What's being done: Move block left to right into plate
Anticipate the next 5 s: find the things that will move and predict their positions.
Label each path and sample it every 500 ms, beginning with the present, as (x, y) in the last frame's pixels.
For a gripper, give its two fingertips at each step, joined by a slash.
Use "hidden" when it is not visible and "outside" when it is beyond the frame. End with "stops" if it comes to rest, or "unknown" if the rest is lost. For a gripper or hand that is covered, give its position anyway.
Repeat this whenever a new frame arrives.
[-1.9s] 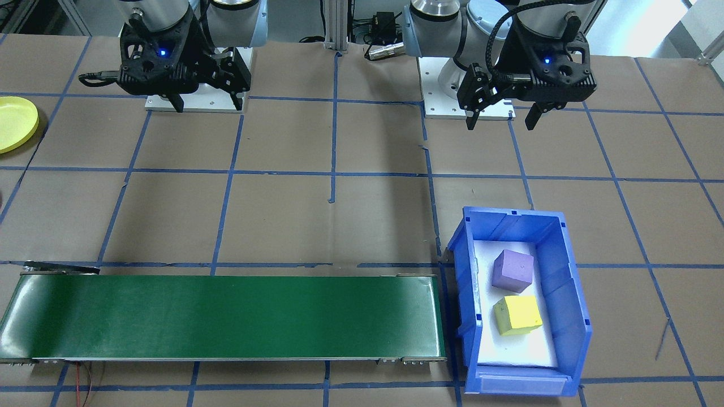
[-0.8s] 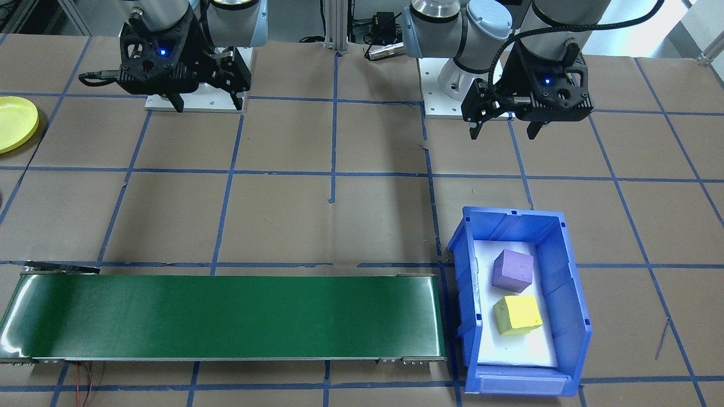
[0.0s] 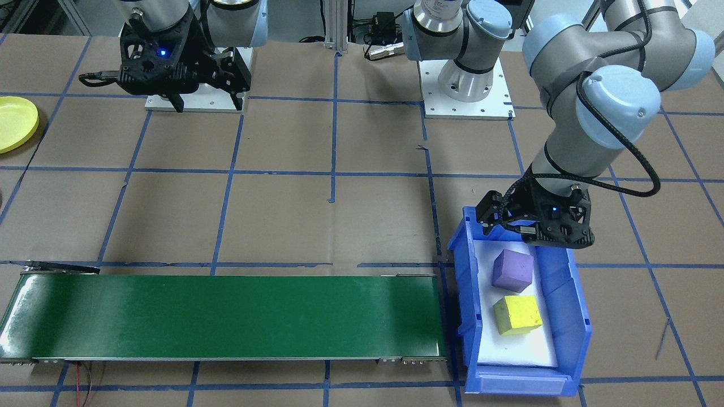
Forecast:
purple block: (512, 269) (512, 269) (512, 269) (512, 269) (512, 269) (490, 271) (464, 274) (438, 277) (419, 283) (401, 290) (382, 297)
left gripper: (181, 112)/(240, 110) (181, 112)/(240, 110) (178, 113)/(237, 111) (176, 121)/(236, 119) (174, 132)/(234, 129) (165, 130)/(226, 126) (153, 125)/(218, 122) (142, 121)/(209, 118) (141, 121)/(208, 120) stops
right gripper: (486, 234)/(536, 242) (492, 247)/(538, 257) (496, 260)/(538, 269) (496, 267)/(535, 273) (495, 273)/(532, 276) (473, 274)/(509, 277) (447, 274)/(483, 278) (422, 275)/(457, 279) (403, 279)/(438, 284) (386, 284)/(421, 289) (374, 290)/(409, 295)

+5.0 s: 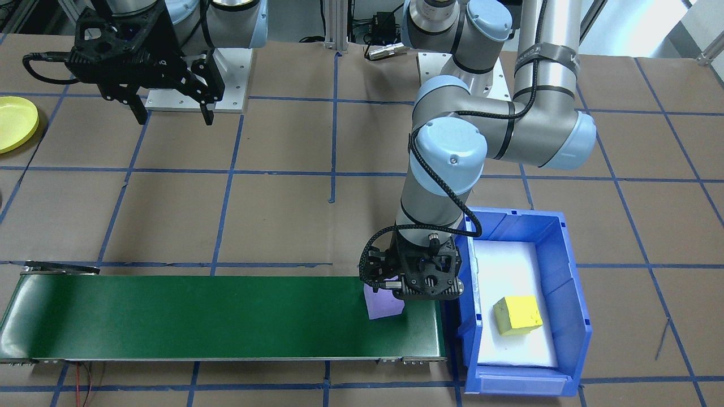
purple block: (384, 297) (365, 297) (347, 296) (330, 296) (312, 296) (294, 296) (276, 296) (259, 296) (242, 296) (225, 296) (207, 296)
yellow block: (517, 314) (517, 314) (517, 314) (520, 314) (522, 314) (515, 309) (486, 290) (455, 280) (421, 285) (396, 288) (383, 289)
left gripper: (144, 124)/(209, 124) (145, 124)/(212, 124) (147, 123)/(214, 124) (145, 124)/(212, 124) (143, 124)/(210, 124) (133, 135)/(200, 135) (106, 168)/(172, 171) (73, 207)/(135, 208) (28, 257)/(82, 249) (13, 288)/(61, 274) (36, 294)/(83, 280)
right gripper: (370, 289)/(405, 294) (435, 296)/(475, 304) (496, 302)/(540, 314) (500, 305)/(541, 316) (505, 309)/(543, 317) (499, 304)/(535, 311) (469, 283)/(505, 288) (438, 271)/(474, 276) (404, 278)/(440, 282) (395, 276)/(434, 279) (418, 263)/(463, 264)

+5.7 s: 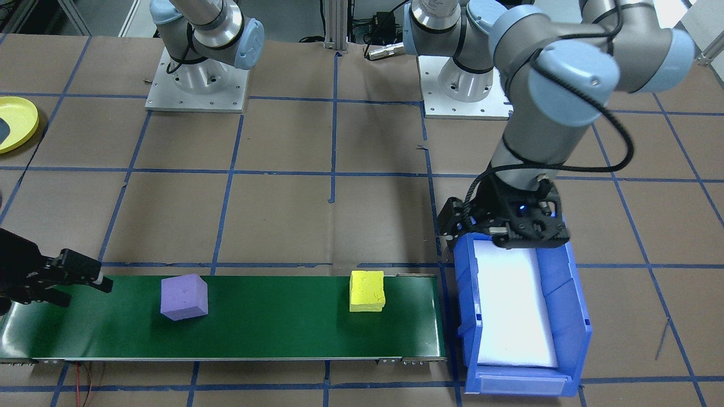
purple block: (183, 296) (166, 296) (148, 296) (110, 295) (54, 291) (0, 288) hidden hidden hidden hidden hidden
yellow block: (366, 291) (350, 291) (333, 291) (315, 291) (297, 291) (279, 292) (261, 292) (243, 292) (225, 292) (205, 292) (187, 291)
left gripper: (68, 302)/(111, 287) (86, 304)/(127, 289) (104, 306)/(144, 291) outside outside outside outside outside outside outside outside
right gripper: (449, 245)/(501, 245) (461, 200)/(517, 201) (474, 155)/(532, 156) (481, 135)/(541, 136) (484, 138)/(543, 139) (486, 141)/(545, 141) (486, 142)/(545, 141) (486, 142)/(545, 141) (487, 142)/(546, 141) (488, 142)/(548, 142) (494, 144)/(553, 142)

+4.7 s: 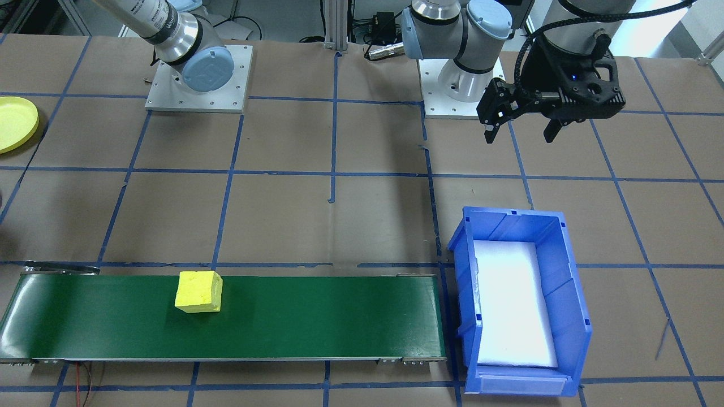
yellow block: (198, 292) (180, 291) (160, 291) (141, 291) (106, 292) (71, 294) (43, 295) hidden hidden (0, 128) (0, 128)
left gripper: outside outside outside (74, 292)/(120, 283) (56, 294)/(101, 286) (37, 296)/(81, 290) (23, 297)/(66, 293) outside outside outside outside

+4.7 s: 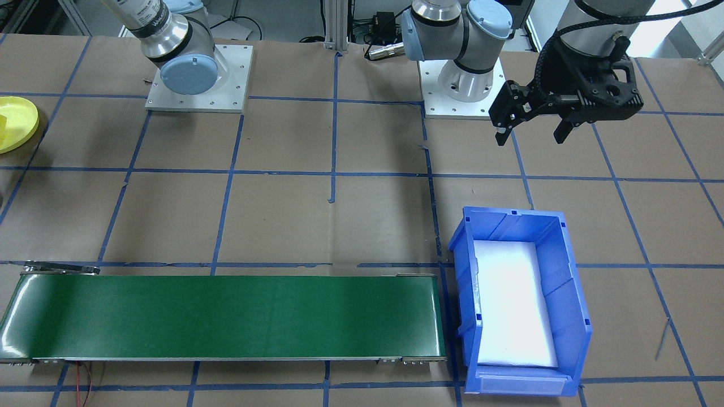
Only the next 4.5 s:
left gripper: outside outside outside outside outside outside (23, 162)/(90, 145) (100, 155)/(167, 151) (136, 142)/(203, 145) (130, 128)/(198, 132)

